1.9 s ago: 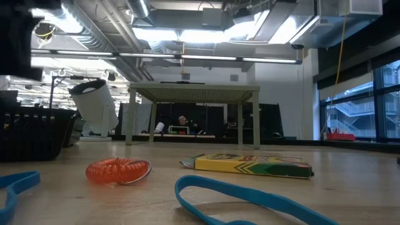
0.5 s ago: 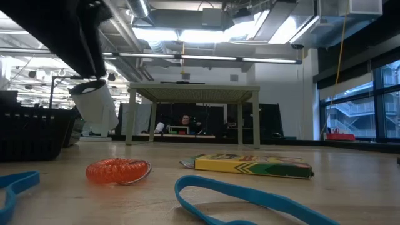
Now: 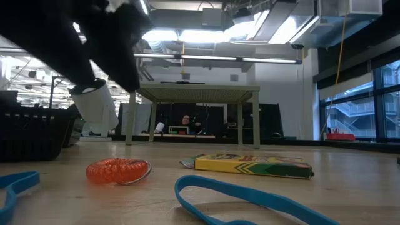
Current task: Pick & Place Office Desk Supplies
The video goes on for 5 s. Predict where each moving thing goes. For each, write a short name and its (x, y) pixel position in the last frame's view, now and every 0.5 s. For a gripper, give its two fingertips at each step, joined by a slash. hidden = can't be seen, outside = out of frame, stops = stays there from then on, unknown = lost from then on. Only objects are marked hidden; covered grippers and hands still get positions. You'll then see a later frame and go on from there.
orange spiral coil keychain: (118, 171) (118, 171) (113, 172) (116, 135) (126, 73) (98, 60) (53, 80) (43, 98) hidden hidden hidden
robot's left gripper: (131, 87)/(89, 81) (111, 151)/(63, 157) (112, 181)/(57, 195) (95, 174)/(91, 175) (144, 56)/(143, 55) (100, 50)/(100, 50) (60, 75)/(60, 75) (50, 91)/(52, 92) (54, 91)/(59, 93) (101, 78)/(105, 75) (157, 46)/(158, 38)

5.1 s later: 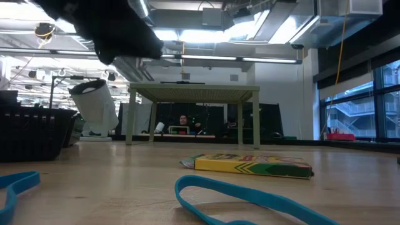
yellow and green crayon box: (249, 165) (249, 165) (249, 165) (249, 165) (249, 165) (249, 165) (249, 165) (248, 165) (248, 165) (246, 165) (240, 164)
robot's left gripper: (160, 54)/(160, 46) (158, 63)/(156, 53) (169, 47)/(164, 34) (185, 63)/(186, 49) (190, 123)/(197, 108) (206, 152)/(214, 139) (215, 148)/(222, 137) (218, 145)/(225, 135) (187, 153)/(194, 149) (196, 160)/(204, 156) (196, 161)/(198, 160)
robot's right gripper: outside outside outside outside outside (361, 13)/(343, 39) (377, 107)/(357, 116) (331, 156)/(322, 160) (320, 157)/(312, 162) (314, 173)/(307, 173) (307, 179)/(302, 177)

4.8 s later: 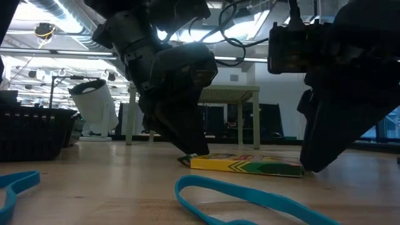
yellow and green crayon box: (242, 164) (236, 162) (226, 137) (204, 68) (195, 22) (105, 24) hidden hidden hidden hidden hidden
robot's left gripper: (196, 161)/(201, 158) (198, 159)/(198, 159) (198, 116)/(198, 116) (190, 34)/(190, 33) outside outside outside outside outside outside outside
robot's right gripper: (308, 178)/(302, 176) (301, 177)/(297, 175) (312, 147)/(305, 154) (304, 118)/(297, 125) (304, 87)/(292, 101) (302, 67)/(288, 88) (300, 67)/(287, 89) (295, 67)/(283, 87) (292, 67)/(282, 87) (275, 72)/(270, 88) (332, 86)/(330, 99)

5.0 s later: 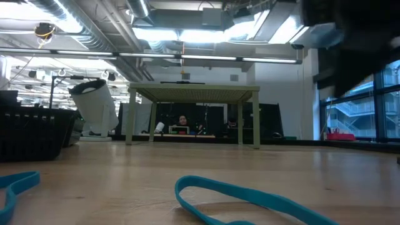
yellow and green crayon box: (399, 161) (399, 161) (399, 161) (393, 162) (387, 163) (381, 163) (370, 163) (339, 162) (296, 161) stops
robot's left gripper: outside (21, 38)/(17, 34) (42, 18)/(38, 11) (54, 8)/(50, 1) (71, 17)/(68, 12) (93, 43)/(90, 40) (131, 75)/(129, 74) (174, 111)/(171, 112) (211, 132)/(213, 135) (233, 127)/(244, 120) (239, 149)/(251, 144)
robot's right gripper: (332, 86)/(330, 99) outside outside (394, 148)/(390, 148) outside outside outside (392, 170)/(388, 167) (324, 131)/(323, 142) outside outside

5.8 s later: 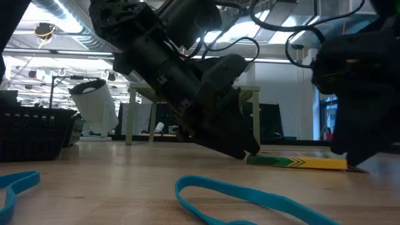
yellow and green crayon box: (300, 161) (294, 155) (298, 146) (297, 132) (291, 136) (288, 167) (286, 167) (280, 167) (271, 166) (256, 152) (241, 125)
robot's left gripper: (242, 160)/(254, 155) (242, 161)/(253, 156) (246, 157)/(258, 151) (251, 151)/(263, 145) (251, 146)/(263, 141) (249, 136)/(255, 128) (230, 147)/(222, 166) (241, 147)/(228, 175) (232, 151)/(207, 187) (235, 149)/(210, 184) (227, 114)/(213, 147)
robot's right gripper: (335, 155)/(349, 166) (304, 149)/(317, 160) (292, 139)/(305, 151) (284, 119)/(293, 130) (290, 118)/(296, 127) (307, 117)/(310, 124) (336, 159)/(340, 165) (307, 170)/(311, 176) (299, 166)/(303, 172) (273, 134)/(277, 143) (254, 90)/(256, 102)

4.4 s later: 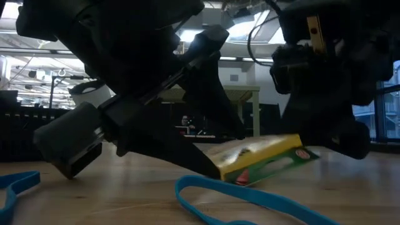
yellow and green crayon box: (259, 159) (242, 124) (234, 130) (239, 128) (207, 92) (174, 55) hidden hidden hidden hidden hidden
robot's left gripper: (233, 153)/(208, 188) (232, 127)/(213, 162) (225, 104)/(212, 137) (227, 114)/(220, 132) (223, 116)/(221, 122) (188, 49)/(188, 51) (100, 37)/(100, 36) outside outside outside outside
robot's right gripper: (278, 142)/(281, 150) (261, 96)/(263, 108) (242, 105)/(245, 114) (248, 118)/(251, 126) (249, 92)/(251, 101) (256, 43)/(257, 51) (253, 45)/(253, 51) (247, 48)/(248, 52) (246, 48)/(248, 52) (242, 53)/(243, 56) (240, 54)/(242, 57)

